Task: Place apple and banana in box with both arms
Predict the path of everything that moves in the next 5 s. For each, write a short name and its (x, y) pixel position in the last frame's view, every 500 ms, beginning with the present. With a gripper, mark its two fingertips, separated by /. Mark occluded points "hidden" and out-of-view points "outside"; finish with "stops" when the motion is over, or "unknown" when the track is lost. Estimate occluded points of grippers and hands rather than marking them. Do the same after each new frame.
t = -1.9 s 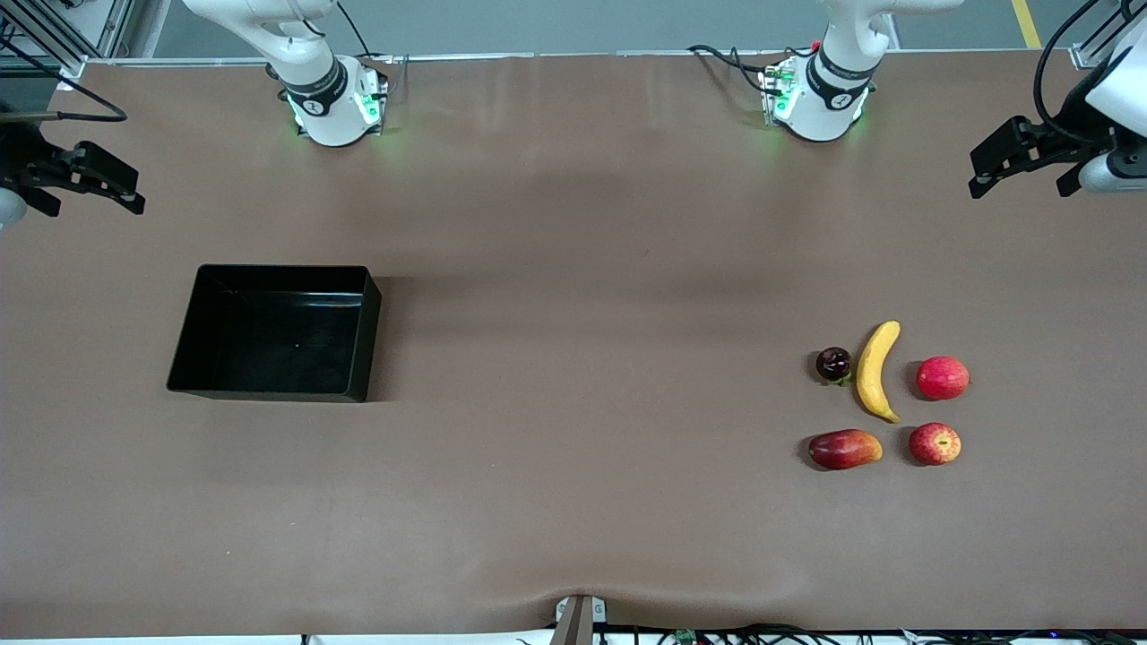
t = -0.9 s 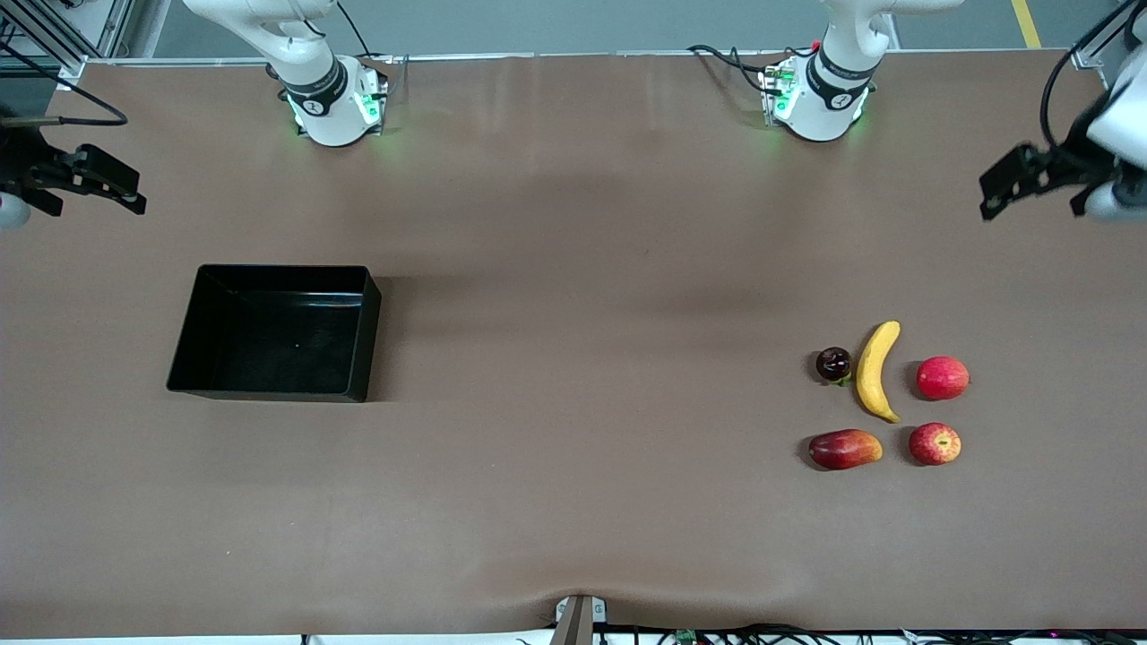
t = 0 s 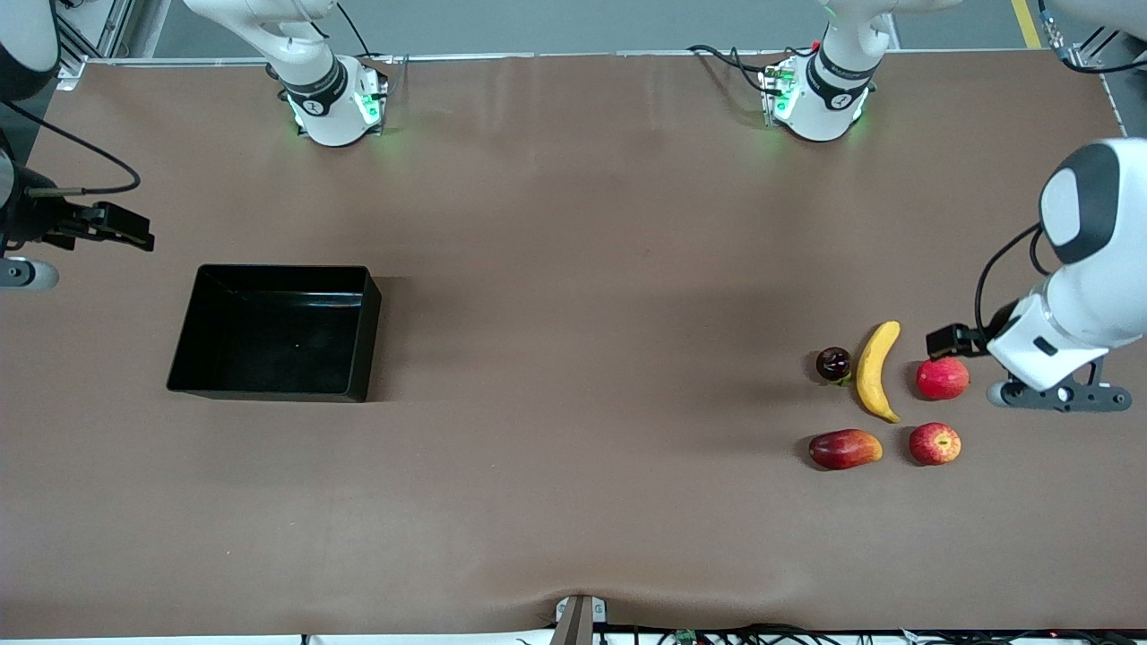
black box: (276, 333) (276, 333) (276, 333) (276, 333) (276, 333) (279, 332) (285, 326) (321, 321) (437, 315) (528, 312) (607, 317)
red-yellow apple: (934, 444) (934, 444) (934, 444) (934, 444) (934, 444) (932, 444) (934, 448) (954, 464) (964, 441) (930, 391) (864, 329)
robot's left gripper: (935, 357)/(1002, 360) (937, 423)/(1000, 426) (930, 448)/(987, 450) (912, 449)/(965, 452) (908, 447)/(961, 449) (913, 447)/(951, 450) (915, 449)/(954, 454) (934, 465)/(977, 473) (940, 444)/(987, 449) (910, 398)/(957, 395) (853, 331)/(901, 325)
robot's right gripper: (75, 243)/(148, 244) (110, 284)/(177, 286) (133, 302)/(192, 305) (141, 319)/(194, 320) (147, 328)/(193, 327) (186, 328)/(195, 328) (192, 318)/(194, 318) (225, 319)/(228, 319) (341, 311)/(344, 311) (434, 310)/(436, 310) (524, 305)/(526, 305)

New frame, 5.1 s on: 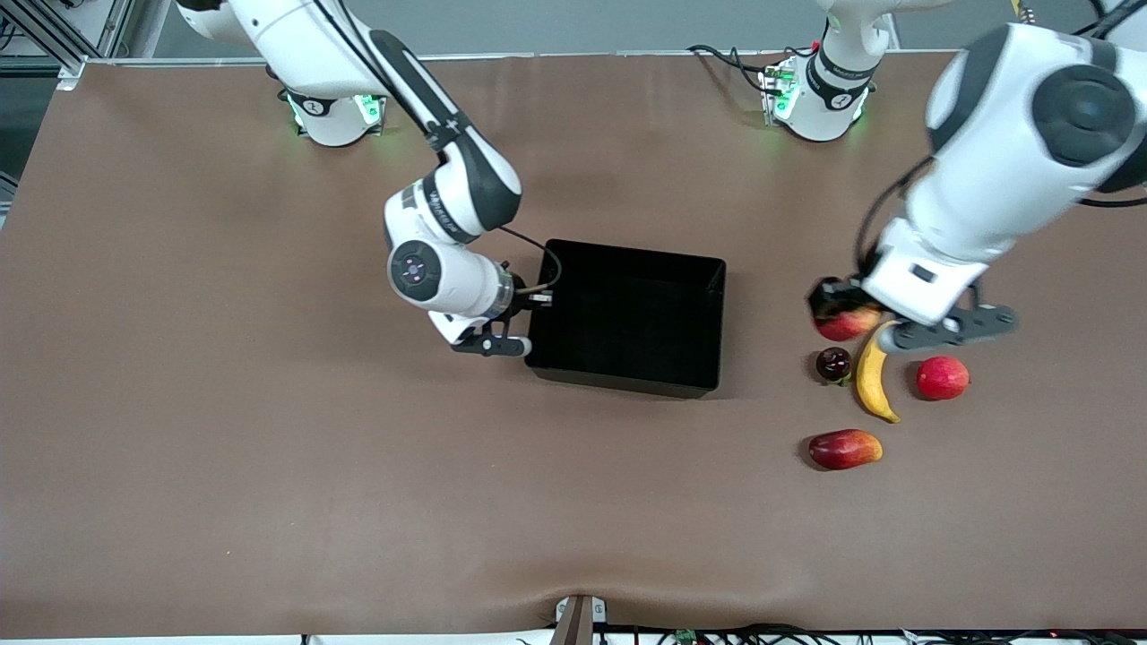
red-yellow apple: (846, 312) (754, 288) (733, 297) (710, 306) (701, 312) hidden hidden (694, 312) stops
robot's left gripper: (822, 321)/(869, 313) (733, 295)/(777, 286) (712, 300)/(750, 292) (689, 306)/(724, 300) (685, 317)/(719, 310) (678, 319)/(711, 311) (666, 318)/(712, 305) (718, 325)/(772, 308) (847, 347)/(907, 344) (870, 347)/(923, 361) (865, 345)/(912, 365)
robot's right gripper: (535, 304)/(538, 304) (561, 299)/(568, 300) (503, 303)/(547, 306) (399, 303)/(454, 312) (252, 286)/(315, 299) (123, 221)/(195, 234) (85, 214)/(156, 223) (68, 214)/(138, 222) (69, 201)/(141, 208) (68, 190)/(142, 195) (57, 189)/(130, 195)

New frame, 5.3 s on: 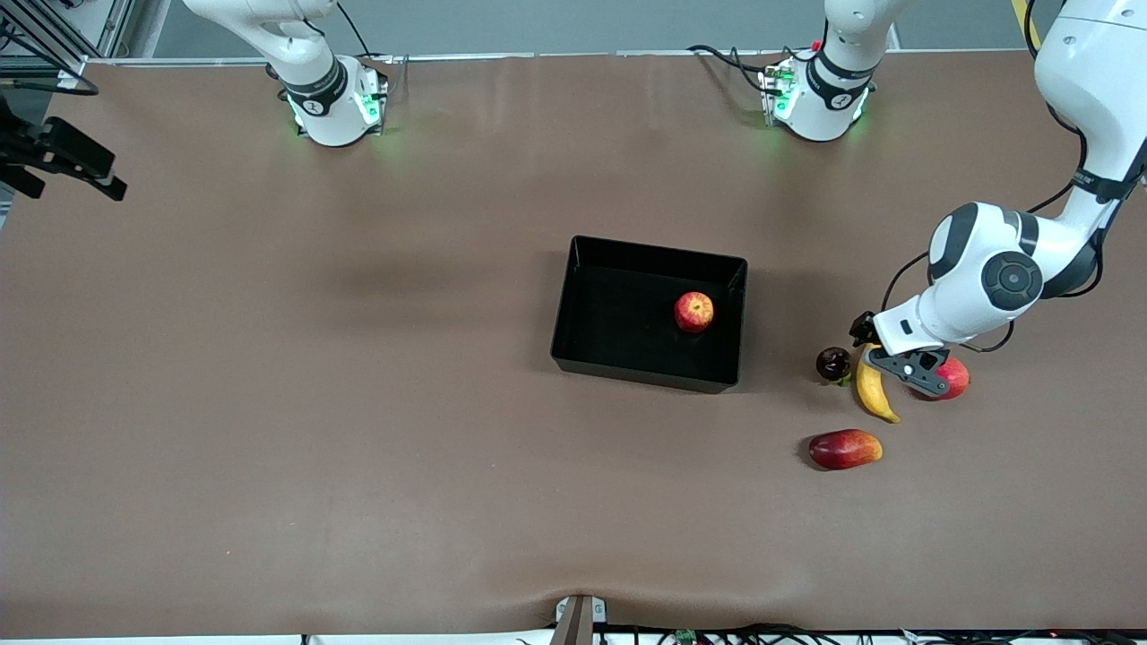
yellow banana: (875, 371) (876, 367) (878, 364) (880, 360) (794, 331) (709, 303) (659, 301) (635, 318) (620, 322) (612, 318) (604, 318)
robot's left gripper: (858, 343)/(898, 362) (858, 349)/(892, 367) (873, 357)/(890, 366) (868, 336)/(888, 345) (784, 295)/(806, 301) (675, 267)/(696, 270) (612, 270)/(632, 270) (611, 303)/(630, 305) (599, 304)/(617, 307) (593, 299)/(611, 302) (581, 309)/(625, 316)
robot's right gripper: (44, 192)/(120, 194) (23, 199)/(101, 196) (19, 193)/(99, 191) stops

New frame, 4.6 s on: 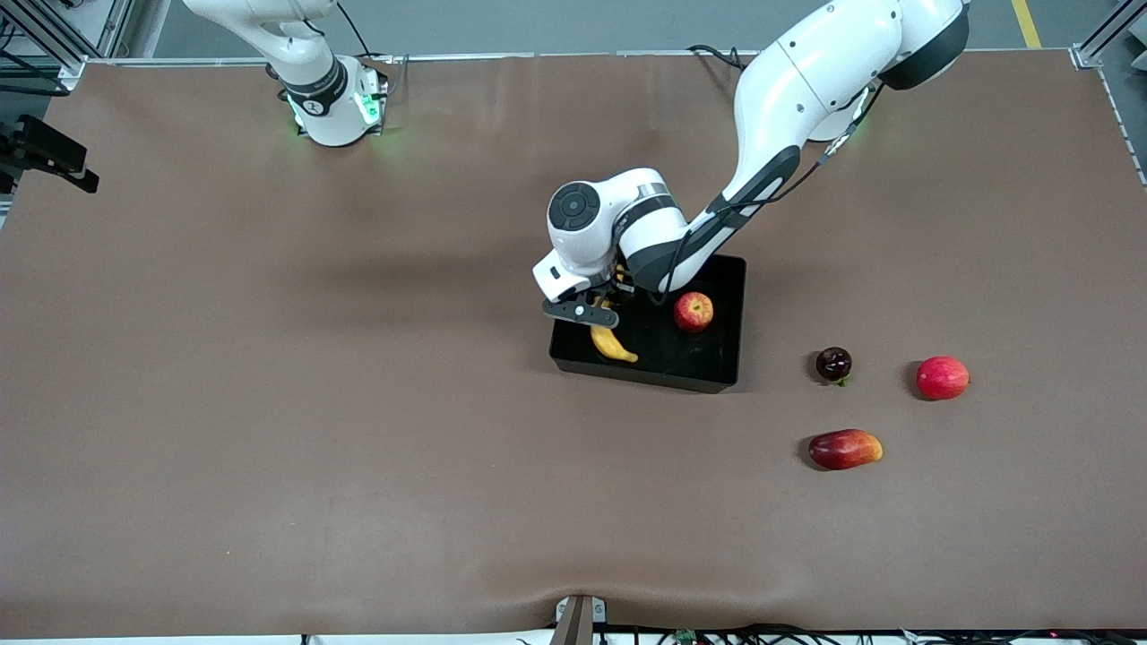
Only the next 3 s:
robot's left gripper: (590, 300)/(612, 304) (589, 320)/(637, 327) (696, 334)/(757, 338) (792, 302)/(861, 297) (899, 250)/(976, 250) (962, 192)/(1038, 191) (954, 163)/(1030, 163)

